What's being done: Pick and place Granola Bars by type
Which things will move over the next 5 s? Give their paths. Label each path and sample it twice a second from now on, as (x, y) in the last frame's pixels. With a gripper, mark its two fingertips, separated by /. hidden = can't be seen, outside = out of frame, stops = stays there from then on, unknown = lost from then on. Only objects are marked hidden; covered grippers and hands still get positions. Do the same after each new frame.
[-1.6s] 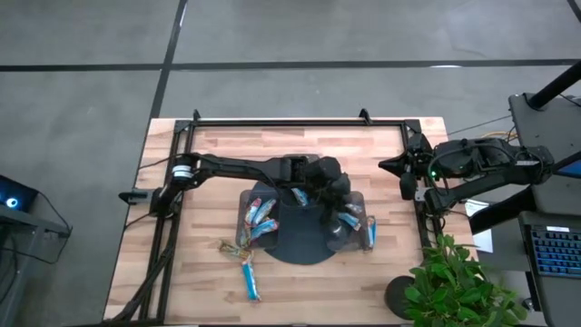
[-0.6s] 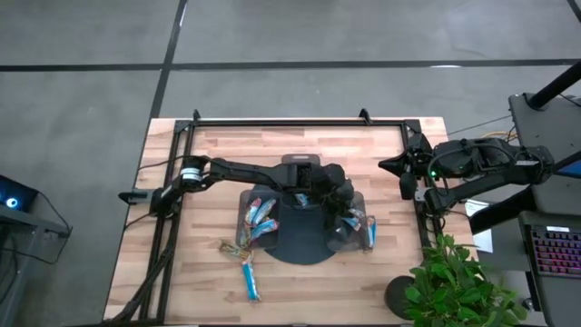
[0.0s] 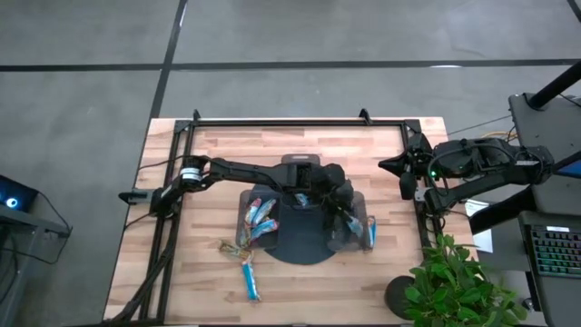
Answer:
blue granola bar: (353, 226) (355, 231) (357, 236) stops
robot's left gripper: (352, 212)/(352, 220) (348, 213)/(348, 221) (348, 213)/(348, 217) (331, 209)/(331, 209) (304, 199)/(304, 199) (276, 206)/(276, 206) (256, 212)/(256, 212) (239, 219)/(239, 219) (236, 211)/(236, 211) (237, 207)/(237, 207) (238, 206)/(238, 206)
robot's right gripper: (379, 165)/(379, 165) (379, 165)/(379, 165) (379, 165)/(379, 165) (378, 165)/(378, 165) (378, 165)/(378, 165) (376, 167)/(376, 167) (374, 168)/(374, 168) (374, 168)/(374, 168) (389, 180)/(389, 180) (397, 191)/(397, 191) (390, 207)/(390, 207)

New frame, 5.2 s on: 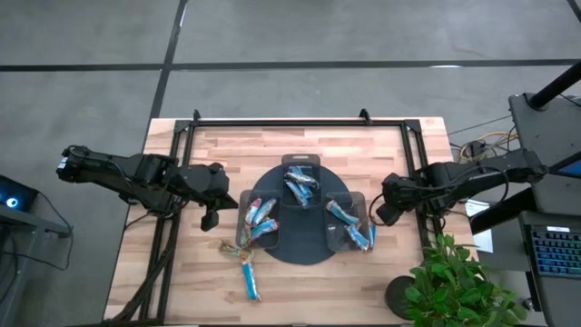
blue and white granola bar: (371, 233) (371, 233) (371, 233) (371, 233) (371, 234) (374, 235) (380, 234) (383, 215) (389, 205) (402, 216) (406, 216)
robot's right gripper: (387, 212)/(390, 210) (378, 217)/(386, 212) (372, 217)/(381, 214) (372, 217)/(380, 214) (365, 221)/(374, 218) (366, 221)/(371, 219) (372, 220)/(372, 220) (371, 207)/(371, 207) (368, 196)/(368, 196) (374, 200)/(375, 200) (394, 213)/(398, 206)

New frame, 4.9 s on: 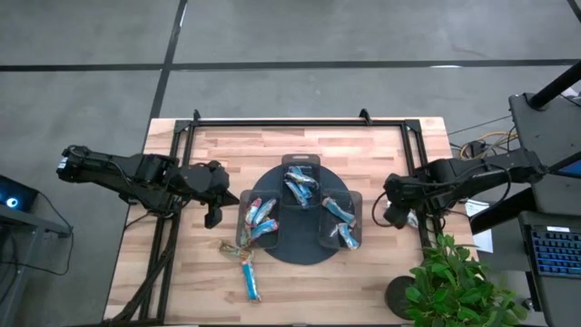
robot's right gripper: (391, 212)/(394, 208) (394, 219)/(399, 206) (388, 217)/(393, 206) (380, 214)/(391, 208) (378, 203)/(389, 210) (378, 197)/(388, 206) (375, 196)/(384, 206) (370, 202)/(379, 211) (359, 189)/(368, 198) (378, 180)/(387, 189) (390, 197)/(402, 203)

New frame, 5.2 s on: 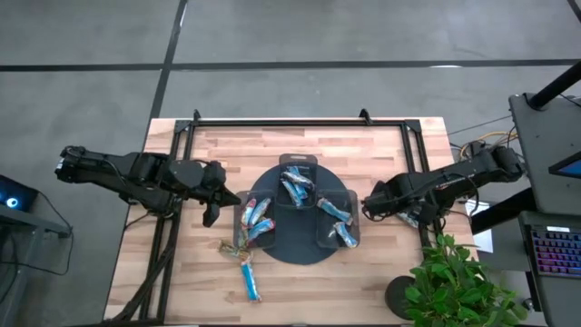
robot's right gripper: (396, 204)/(408, 210) (390, 214)/(402, 208) (400, 218)/(402, 205) (397, 204)/(401, 193) (396, 197)/(402, 187) (389, 197)/(396, 189) (387, 199)/(395, 191) (393, 206)/(401, 199) (391, 211)/(399, 203) (389, 210)/(397, 203) (393, 214)/(401, 206)

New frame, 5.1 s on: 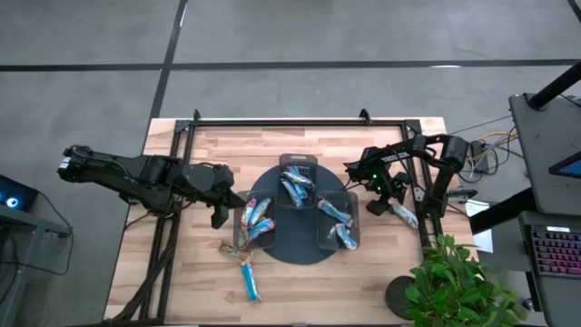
blue and white granola bar: (404, 214) (405, 216) (401, 211) (384, 198) (359, 184) (337, 191) (332, 206) (328, 213) (326, 216) stops
robot's right gripper: (393, 214)/(401, 206) (395, 211)/(397, 209) (397, 210)/(398, 209) (379, 193)/(380, 192) (354, 174)/(356, 173) (328, 183)/(329, 181) (335, 211)/(336, 209) (335, 216)/(336, 213) (329, 221)/(333, 213) (318, 211)/(321, 203) (312, 201)/(312, 190)

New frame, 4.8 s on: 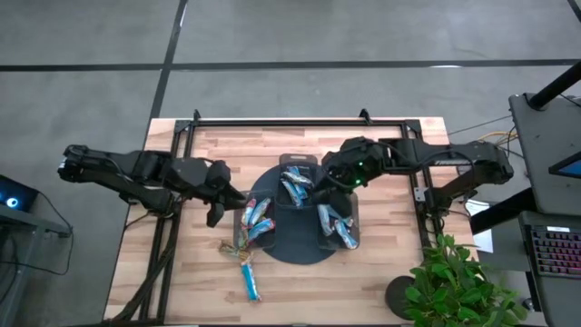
robot's left gripper: (245, 199)/(246, 205) (227, 199)/(226, 209) (211, 210)/(210, 220) (214, 217)/(211, 228) (209, 230)/(207, 241) (215, 241)/(212, 250) (222, 237)/(219, 247) (223, 241)/(219, 250) (224, 244)/(220, 253) (229, 244)/(225, 253) (231, 248)/(228, 256)

